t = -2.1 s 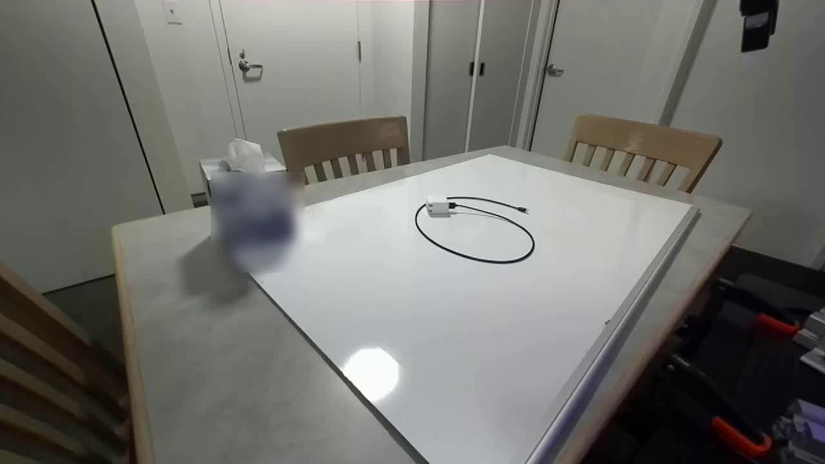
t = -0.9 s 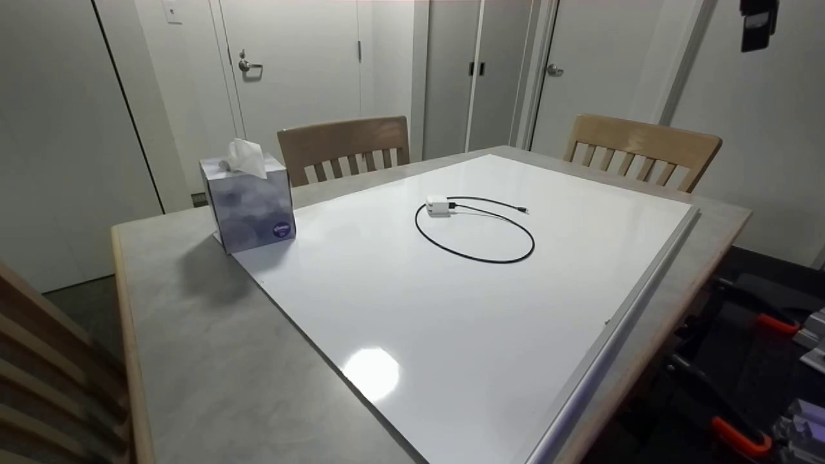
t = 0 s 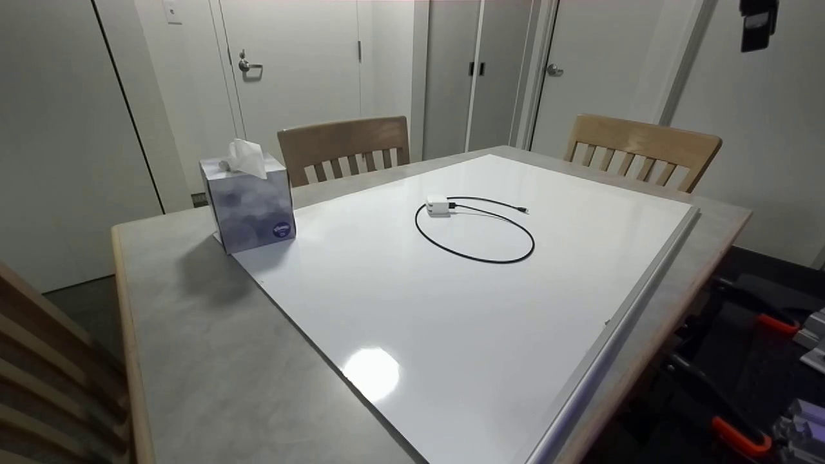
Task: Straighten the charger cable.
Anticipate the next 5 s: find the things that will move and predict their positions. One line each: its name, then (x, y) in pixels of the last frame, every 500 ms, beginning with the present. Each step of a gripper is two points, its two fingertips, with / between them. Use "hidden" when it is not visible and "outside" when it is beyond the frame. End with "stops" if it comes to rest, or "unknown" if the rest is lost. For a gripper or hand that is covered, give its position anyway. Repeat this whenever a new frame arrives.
gripper: (759, 35)/(754, 47) (752, 36)/(750, 49) (697, 48)/(703, 63) (621, 58)/(626, 77) (575, 78)/(576, 93) (547, 99)/(553, 111) (538, 120)/(550, 132) (536, 122)/(548, 133) (516, 145)/(524, 155) (512, 154)/(519, 163) (539, 175)/(543, 180)

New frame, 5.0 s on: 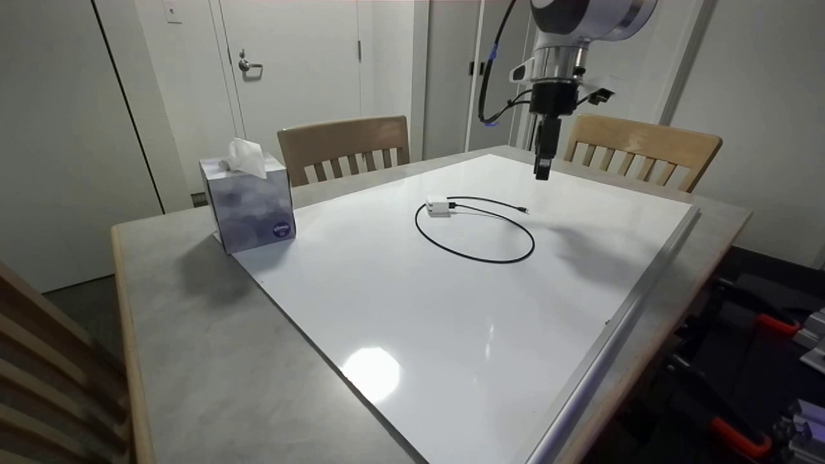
gripper: (539, 175)/(543, 180) (543, 179)/(542, 187) (555, 177)/(552, 190) (549, 179)/(542, 195) (539, 184)/(526, 200) (544, 193)/(530, 208) (530, 192)/(521, 207) (534, 206)/(529, 219) (533, 199)/(527, 214) (529, 204)/(522, 218) (524, 207)/(520, 216)

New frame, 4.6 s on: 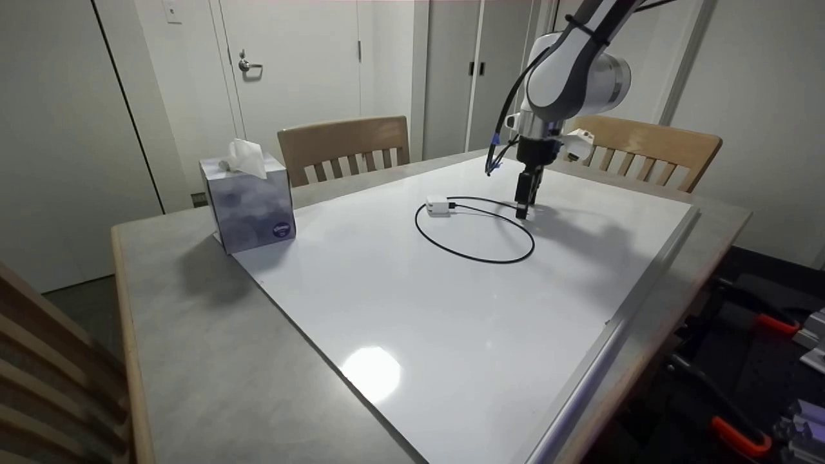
black charger cable: (476, 229) (476, 229) (475, 229) (472, 227) (466, 225) (462, 222) (458, 219) (452, 218) (447, 218) (441, 218) (434, 221)
gripper: (528, 204)/(521, 218) (523, 208)/(519, 215) (519, 209)/(518, 210) (517, 190)/(517, 192) (482, 177)/(483, 178) (474, 170)/(475, 172) (438, 145)/(440, 147) (430, 144)/(431, 146) (393, 133)/(395, 135) (387, 134)/(389, 136) (344, 130)/(346, 133)

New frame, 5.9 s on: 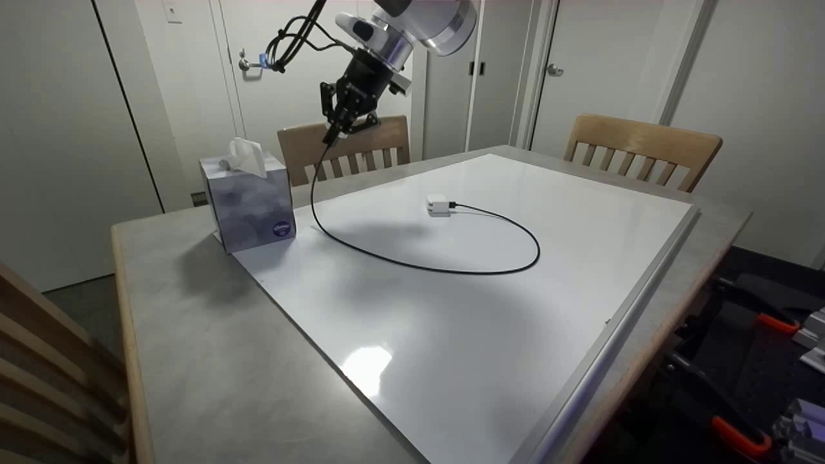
black charger cable: (421, 226) (427, 239) (437, 255) (439, 260) (446, 264) (450, 272) stops
gripper: (328, 145)/(331, 147) (330, 166)/(334, 168) (343, 178)/(348, 179) (344, 183)/(349, 185) (350, 184)/(355, 184) (344, 196)/(353, 197) (344, 178)/(379, 184) (349, 167)/(399, 171) (349, 171)/(400, 170) (354, 180)/(399, 172) (372, 186)/(405, 174)

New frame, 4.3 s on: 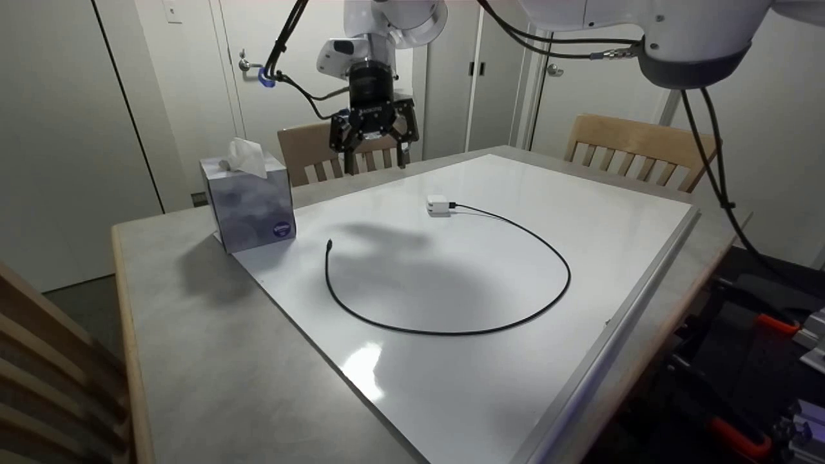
white power adapter: (437, 205) (437, 205) (437, 205) (437, 205) (437, 205) (437, 205) (437, 205) (438, 205) (440, 205) (452, 206) (464, 206)
gripper: (350, 177)/(399, 171) (366, 185)/(402, 175) (375, 190)/(406, 177) (395, 206)/(409, 193) (411, 212)/(415, 202) (416, 214)/(414, 207) (427, 217)/(418, 217) (427, 215)/(417, 220) (411, 200)/(404, 208) (435, 203)/(426, 216) (448, 205)/(437, 220)

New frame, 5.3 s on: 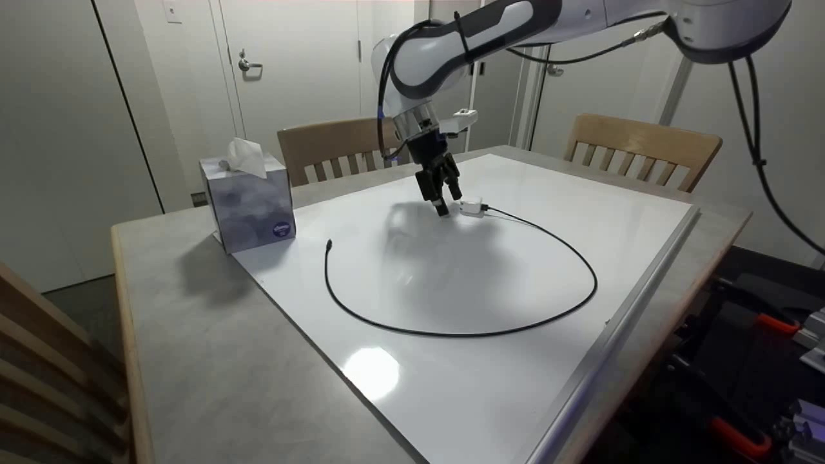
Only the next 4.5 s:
gripper: (456, 202)/(444, 216) (469, 197)/(453, 212) (471, 199)/(456, 215) (468, 197)/(453, 213) (474, 203)/(455, 217) (477, 206)/(458, 218) (482, 205)/(463, 218) (474, 198)/(461, 214) stops

